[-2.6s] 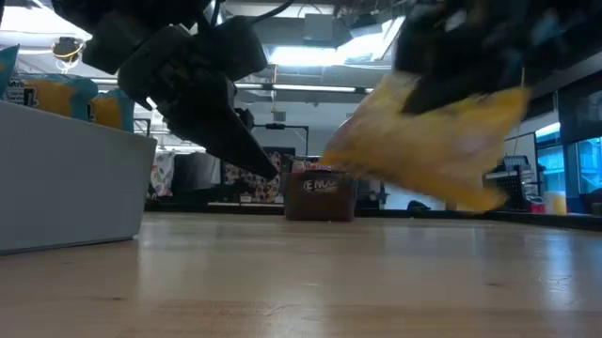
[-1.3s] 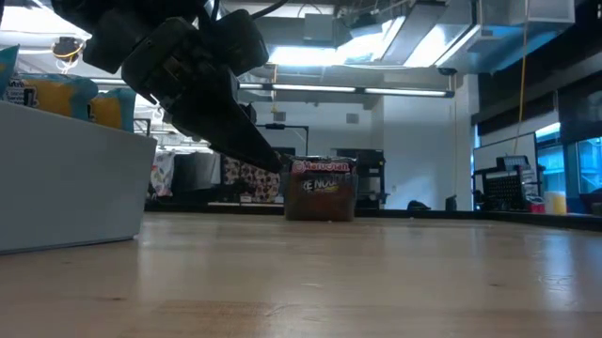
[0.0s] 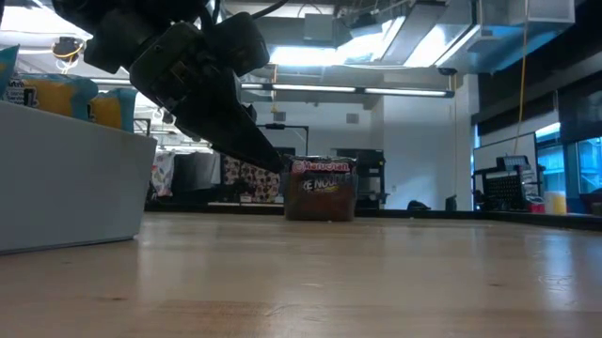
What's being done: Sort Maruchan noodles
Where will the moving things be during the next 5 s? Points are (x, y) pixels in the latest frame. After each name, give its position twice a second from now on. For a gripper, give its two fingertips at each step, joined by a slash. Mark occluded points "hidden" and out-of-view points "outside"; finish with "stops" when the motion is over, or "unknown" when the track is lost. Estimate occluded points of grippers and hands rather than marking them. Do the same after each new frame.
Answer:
yellow Maruchan ramen packet: hidden hidden hidden hidden hidden (199, 212) (310, 221) (322, 223) (322, 223) (324, 222) (320, 211)
robot's left gripper: (283, 169)/(278, 162) (280, 170)/(277, 161) (189, 116)/(192, 109) (72, 164)/(81, 169) (88, 196)/(91, 204) (210, 201)/(212, 202) (334, 194)/(335, 196) (303, 120)/(299, 115) (291, 177)/(291, 170) (313, 211)/(317, 191) (306, 229)/(310, 183)
robot's right gripper: outside outside (460, 72)/(463, 90) (414, 118)/(423, 133) (417, 120)/(425, 135) (416, 120)/(424, 135) (406, 144)/(416, 157) (376, 123)/(372, 143) (322, 174)/(319, 186) (347, 209)/(339, 210) (346, 222)/(338, 217)

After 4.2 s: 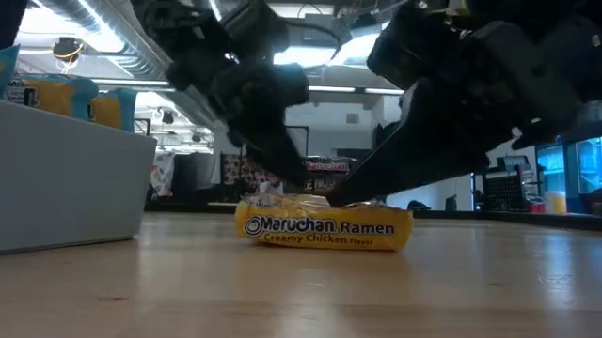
yellow Maruchan ramen packet: (323, 223) (325, 222) (316, 205) (320, 192) (335, 168) (340, 161) (345, 155) (348, 154) (350, 151) (350, 143) (350, 135)
robot's left gripper: (306, 182)/(305, 171) (303, 240)/(311, 211) (315, 219)/(319, 174) (312, 211)/(309, 183) (335, 191)/(331, 187) (348, 171)/(346, 170) (349, 169)/(347, 167) (352, 167)/(351, 166) (357, 164)/(357, 163) (351, 159)/(354, 151) (285, 104)/(277, 90)
robot's right gripper: (337, 196)/(330, 202) (343, 218)/(337, 216) (342, 222)/(338, 215) (417, 120)/(398, 136) (415, 75)/(404, 108) (368, 100)/(366, 141) (365, 77)/(366, 113) (356, 109)/(352, 145) (347, 130)/(347, 142) (347, 132)/(347, 140) (367, 143)/(365, 148)

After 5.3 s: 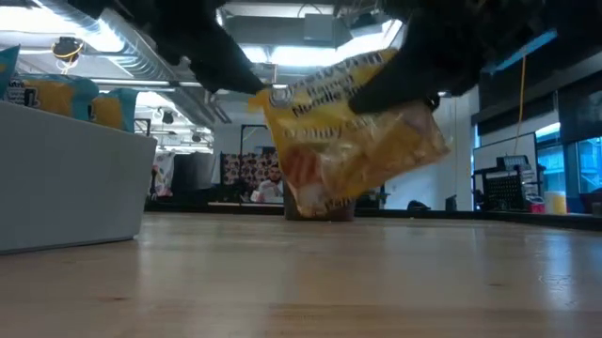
yellow Maruchan ramen packet: (350, 131) (335, 9) (320, 8) (300, 38) (280, 69) (270, 91) (274, 100) (319, 66) (463, 23) hidden hidden
robot's left gripper: (265, 89)/(254, 69) (263, 69)/(249, 47) (287, 27)/outside (294, 11)/outside (261, 84)/(257, 74) (269, 123)/(267, 118) (270, 123)/(268, 118) (264, 118)/(258, 108) (251, 87)/(244, 72) (258, 85)/(252, 70) (268, 73)/(265, 55)
robot's right gripper: (351, 112)/(349, 120) outside/(333, 6) outside outside outside/(320, 26) (271, 17)/(282, 56) (259, 100)/(272, 117) (270, 92)/(274, 98) (440, 0)/(430, 19) outside outside

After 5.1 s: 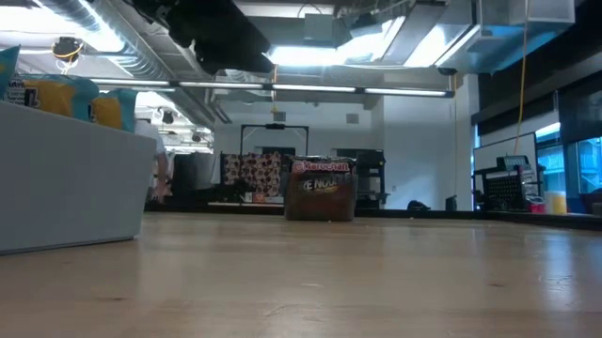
robot's left gripper: (272, 68)/(269, 50) (273, 68)/(270, 49) (273, 67)/(271, 49) (281, 67)/(277, 53) (266, 91)/(266, 91) (225, 62)/(225, 62) (190, 56)/(189, 56) (175, 67)/(174, 66) (161, 55)/(160, 54) (160, 82)/(160, 81) (161, 85)/(160, 85)
robot's right gripper: outside outside outside (587, 28)/(555, 47) (424, 84)/(422, 87) (414, 54)/(413, 57) (424, 60)/(422, 63) (440, 73)/(438, 76) (454, 71)/(452, 74) (460, 81)/(458, 84) (465, 90)/(463, 93)

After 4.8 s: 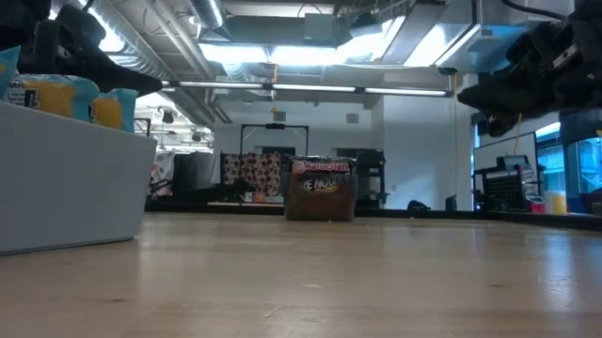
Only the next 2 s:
robot's right gripper: (462, 94)/(460, 96) (477, 73)/(474, 76) (473, 89)/(470, 91) stops

